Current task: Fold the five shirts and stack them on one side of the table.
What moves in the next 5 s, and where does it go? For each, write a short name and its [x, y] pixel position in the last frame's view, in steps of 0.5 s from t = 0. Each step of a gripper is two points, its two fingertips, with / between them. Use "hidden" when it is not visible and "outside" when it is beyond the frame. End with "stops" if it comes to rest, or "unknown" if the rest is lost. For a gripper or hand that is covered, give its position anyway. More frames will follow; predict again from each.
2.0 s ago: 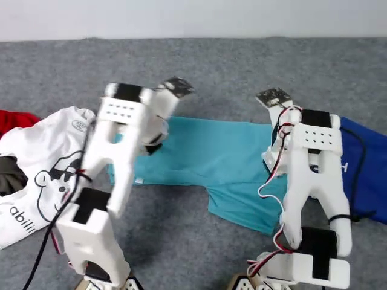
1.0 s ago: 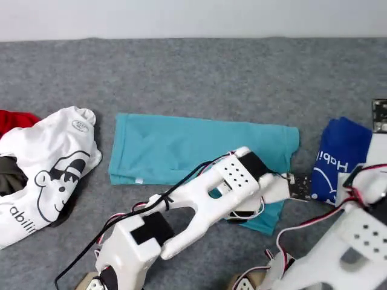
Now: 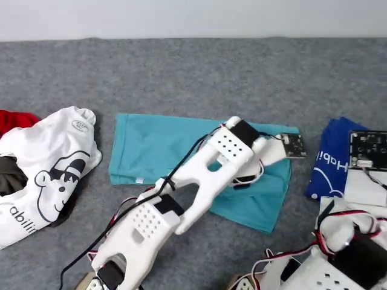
left gripper: [234, 181]/[238, 188] [235, 185]/[239, 193] [237, 188]/[240, 196] [237, 187]/[240, 195] [238, 187]/[241, 194] [240, 182]/[242, 189] [237, 180]/[240, 187] [229, 179]/[232, 186] [222, 162]/[227, 169] [216, 146]/[222, 152] [230, 164]/[234, 171]

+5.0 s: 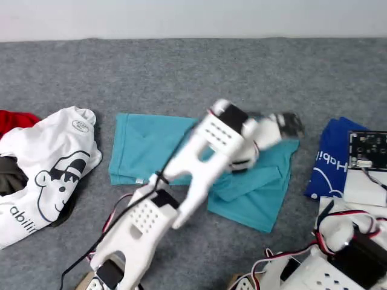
left gripper: [230, 164]/[234, 171] [229, 189]/[232, 198] [229, 183]/[231, 188] [217, 164]/[221, 168] [217, 150]/[222, 155] [228, 148]/[233, 154] [173, 122]/[180, 126] [79, 133]/[88, 136] [54, 162]/[64, 164] [52, 179]/[61, 180] [50, 176]/[60, 177]
right gripper: [325, 224]/[333, 229] [325, 224]/[333, 229] [325, 224]/[333, 229] [325, 224]/[333, 229] [325, 224]/[333, 229] [325, 223]/[333, 228] [305, 206]/[314, 206] [265, 181]/[273, 177] [241, 176]/[249, 171] [228, 160]/[233, 157] [226, 135]/[231, 132]

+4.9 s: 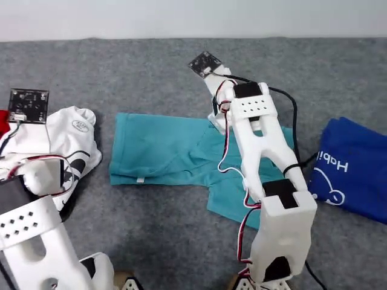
right gripper: [223, 132]/[228, 129] [237, 148]/[243, 145] [244, 156]/[251, 153] [246, 162]/[252, 158] [254, 170]/[260, 166] [265, 172]/[270, 168] [271, 173]/[276, 169] [250, 175]/[255, 171] [213, 180]/[220, 175] [190, 177]/[197, 172] [189, 176]/[196, 172]

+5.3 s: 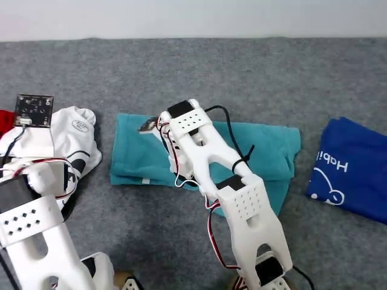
teal t-shirt: [214, 163] [214, 163] [213, 164] [213, 164] [213, 164] [213, 164] [213, 164] [213, 162] [211, 159] [208, 156] [205, 153]
left gripper: [53, 178]/[62, 179] [53, 178]/[62, 179] [56, 177]/[66, 178] [88, 175]/[97, 178] [177, 187]/[183, 193] [226, 193]/[230, 200] [235, 205]/[238, 214] [245, 207]/[247, 216] [254, 197]/[257, 202] [245, 180]/[248, 184] [231, 163]/[235, 167]
right gripper: [192, 187]/[198, 182] [183, 181]/[189, 177] [181, 180]/[188, 176] [220, 142]/[228, 138] [288, 157]/[298, 156] [333, 194]/[342, 198] [334, 205]/[343, 210] [335, 212]/[343, 217] stops

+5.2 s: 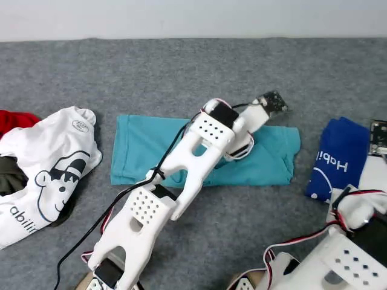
teal t-shirt: [204, 152] [204, 152] [203, 152] [203, 152] [203, 152] [203, 152] [203, 151] [206, 149] [213, 148] [225, 149] [235, 150]
left gripper: [226, 156]/[229, 159] [227, 148]/[233, 154] [210, 166]/[214, 172] [213, 149]/[219, 154] [145, 129]/[157, 132] [119, 137]/[135, 141] [118, 141]/[132, 146] [128, 131]/[136, 134] [157, 123]/[161, 126] [197, 128]/[201, 131] [232, 135]/[237, 139]

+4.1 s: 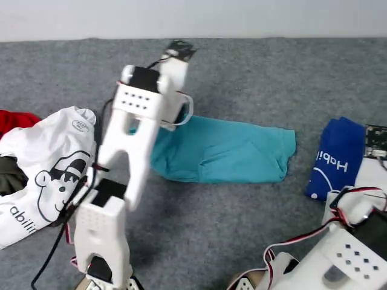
teal t-shirt: [216, 148] [227, 149] [237, 150] [240, 151] stops
left gripper: [168, 123]/[172, 125] [204, 130]/[208, 133] [240, 137]/[244, 141] [233, 131]/[238, 135] [198, 116]/[206, 121] [162, 126]/[170, 130] [126, 142]/[135, 145] [102, 143]/[111, 145] [97, 142]/[106, 144] stops
right gripper: [332, 213]/[340, 218] [330, 215]/[338, 220] [328, 216]/[336, 221] [320, 211]/[329, 215] [309, 202]/[318, 205] [279, 178]/[288, 178] [243, 150]/[252, 147] [218, 135]/[227, 132] [220, 146]/[228, 142] [241, 151]/[248, 147] [205, 145]/[213, 141]

